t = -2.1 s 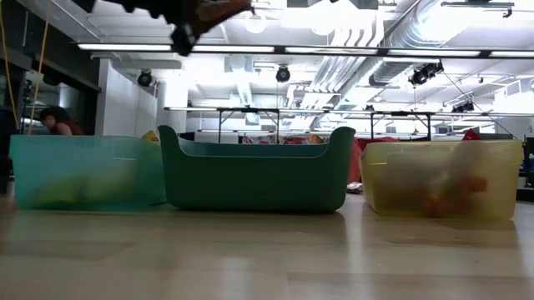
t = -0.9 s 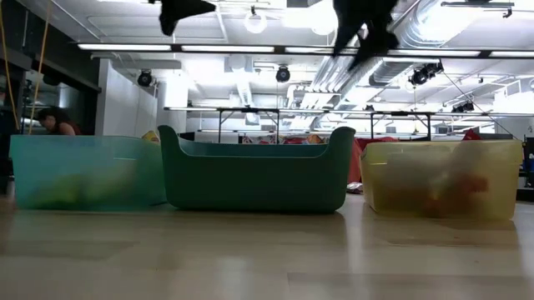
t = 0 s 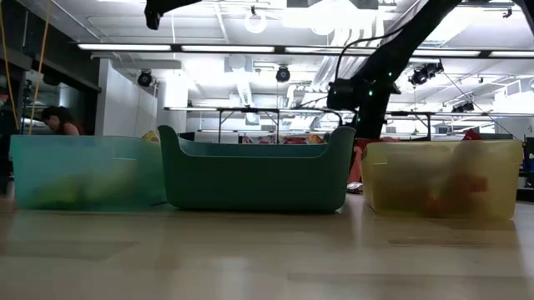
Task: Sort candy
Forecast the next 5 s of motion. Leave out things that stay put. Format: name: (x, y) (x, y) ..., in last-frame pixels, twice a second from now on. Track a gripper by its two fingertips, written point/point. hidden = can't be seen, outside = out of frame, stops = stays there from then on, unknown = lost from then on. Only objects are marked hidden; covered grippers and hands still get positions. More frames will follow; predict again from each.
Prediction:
silver-wrapped candy: (355, 187) (355, 189) (328, 99) hidden hidden hidden (292, 165) stops
robot's left gripper: outside outside outside outside outside outside outside outside outside (194, 72)/(206, 69) (166, 160)/(175, 160)
robot's right gripper: (345, 177)/(366, 179) (356, 185)/(360, 185) (339, 112)/(339, 112) outside outside (294, 70)/(294, 77) (299, 88)/(302, 106) outside/(280, 7) outside outside outside/(286, 19)

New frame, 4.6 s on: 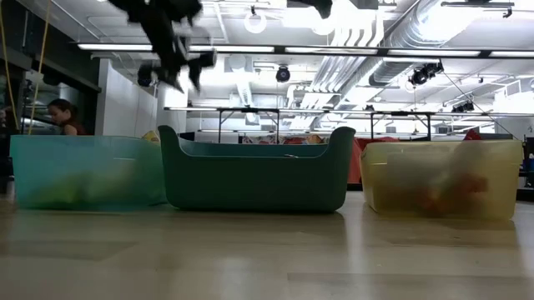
robot's left gripper: (187, 93)/(199, 91) (155, 161)/(160, 161) (130, 167)/(130, 167) (113, 167)/(113, 167) (114, 178)/(114, 178) (121, 194)/(121, 194) (131, 168)/(131, 168) (123, 170)/(123, 170) (118, 179)/(118, 179) (145, 185)/(145, 185) (136, 165)/(136, 165)
robot's right gripper: outside (286, 2)/(288, 22) (288, 22)/(293, 37) (290, 29)/(297, 45) (294, 26)/(298, 44) (296, 25)/(299, 43) (292, 18)/(295, 36) stops

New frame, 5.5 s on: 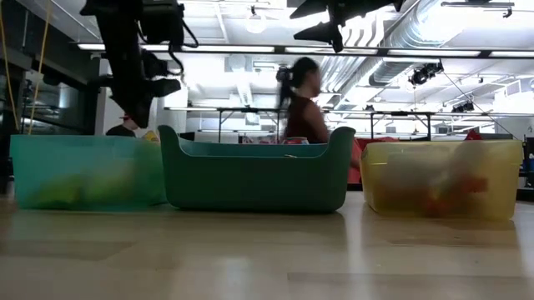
brown candy pouch: hidden hidden hidden hidden (199, 67) (251, 30) (260, 71) (260, 109) (258, 147) (258, 162) (258, 162)
robot's left gripper: (142, 127)/(143, 127) (153, 145)/(148, 145) (152, 174)/(136, 176) (145, 182)/(143, 183) (203, 76)/(203, 76) (257, 37)/(257, 37) (272, 80)/(271, 79) (257, 106)/(256, 96) (255, 20)/outside outside outside
robot's right gripper: (290, 19)/(295, 37) (297, 35)/(302, 51) (298, 36)/(303, 52) (298, 36)/(303, 52) (298, 32)/(301, 48) (298, 7)/(296, 30) outside/(285, 2) outside outside outside outside/(310, 5)

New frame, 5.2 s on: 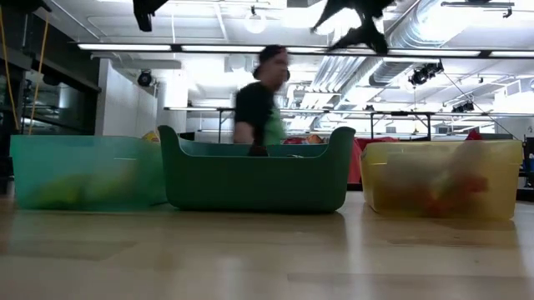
dark candy packet: hidden hidden hidden hidden hidden hidden (351, 99) (320, 9) hidden hidden (265, 39)
robot's left gripper: outside outside (178, 2)/outside (164, 16)/outside (162, 19)/(170, 2) (161, 21)/(169, 4) (162, 21)/(170, 5) (165, 20)/outside (175, 5)/outside (180, 14)/outside (182, 16)/outside
robot's right gripper: (311, 30)/(323, 50) (358, 115)/(376, 120) (390, 164)/(408, 167) (399, 183)/(415, 187) (396, 184)/(406, 187) (396, 172)/(396, 172) (352, 102)/(352, 102) outside outside outside (275, 21)/(275, 21)

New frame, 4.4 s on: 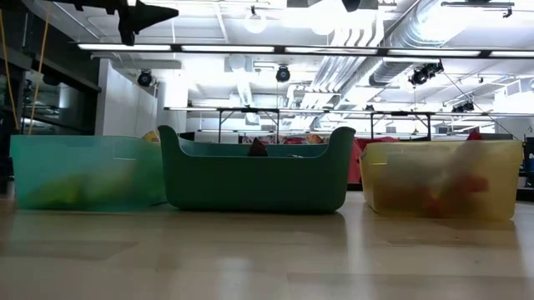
brown candy pouch: (258, 162) (258, 162) (243, 168) hidden hidden hidden hidden hidden hidden hidden hidden
dark candy packet: hidden (265, 39) (278, 159) hidden hidden hidden hidden hidden hidden hidden hidden
robot's left gripper: (179, 12)/outside (182, 16)/outside (182, 17)/outside (182, 16)/outside (182, 16)/outside (182, 18)/outside (180, 28)/(182, 3) (178, 33)/(182, 8) stops
robot's right gripper: outside outside (276, 67)/(277, 79) outside/(267, 6) outside (289, 7)/(300, 27) (380, 118)/(400, 114) (413, 154)/(435, 150) (423, 177)/(443, 168) (432, 183)/(447, 173) (430, 185)/(437, 182)

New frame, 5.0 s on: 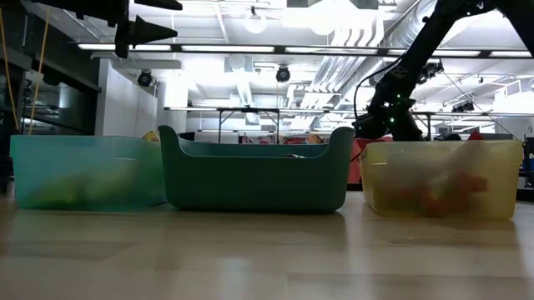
dark red candy packet: hidden hidden hidden hidden hidden hidden hidden hidden (308, 22) (272, 9) (261, 67)
robot's left gripper: (178, 34)/(182, 10) (178, 34)/(182, 10) (178, 34)/(182, 10) (177, 39)/(182, 17) (177, 39)/(182, 17) (177, 39)/(182, 17) (177, 39)/(182, 17) (178, 27)/(182, 6) (182, 18)/outside (180, 12)/outside (180, 13)/outside
robot's right gripper: (430, 185)/(437, 182) (435, 176)/(441, 174) (440, 185)/(440, 185) (410, 186)/(410, 186) (393, 158)/(393, 157) (399, 183)/(416, 183) (405, 191)/(416, 190) (361, 104)/(361, 105) (316, 30)/(316, 30) (285, 21)/(285, 21) (285, 38)/(284, 47)

